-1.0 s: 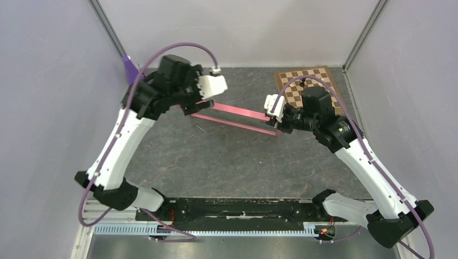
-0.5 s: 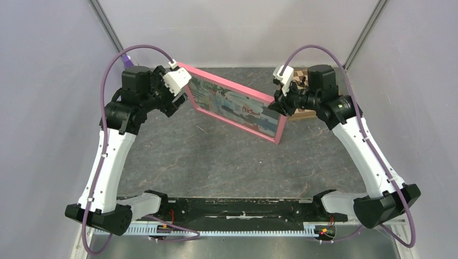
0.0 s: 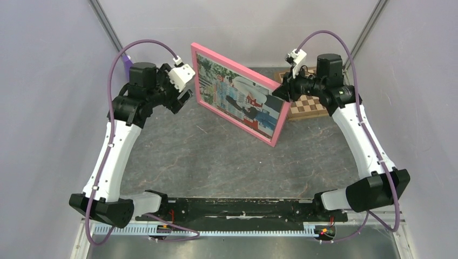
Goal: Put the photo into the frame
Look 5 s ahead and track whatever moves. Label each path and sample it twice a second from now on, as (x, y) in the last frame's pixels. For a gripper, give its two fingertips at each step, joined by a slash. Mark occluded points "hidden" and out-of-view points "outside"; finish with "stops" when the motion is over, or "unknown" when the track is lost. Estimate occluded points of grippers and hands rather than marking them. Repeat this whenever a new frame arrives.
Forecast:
pink picture frame with photo: (238, 97) (247, 90) (254, 93) (243, 120) (237, 131) stops
robot's left gripper: (172, 83)/(186, 99) (177, 85)/(190, 100) (181, 86)/(193, 100) (186, 85)/(198, 99) (196, 87)/(208, 102) (197, 90)/(208, 105) (197, 90)/(209, 104) (198, 90)/(209, 105) (196, 96)/(208, 110) (188, 111)/(203, 121) (171, 108)/(191, 113)
robot's right gripper: (273, 92)/(276, 89) (283, 84)/(286, 82) (292, 90)/(295, 89) (282, 135)/(284, 135) (276, 147)/(277, 148) (275, 147)/(278, 149) (276, 146)/(282, 146) (281, 146)/(289, 144) (287, 146)/(301, 143) (299, 132)/(317, 125) (308, 126)/(329, 123)

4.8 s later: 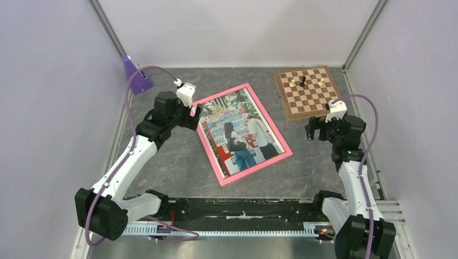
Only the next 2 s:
robot's left gripper: (180, 109)/(198, 117) (162, 108)/(183, 111) (159, 113)/(180, 115) stops
robot's right gripper: (305, 126)/(326, 122) (311, 124)/(332, 120) (316, 121)/(339, 117) stops

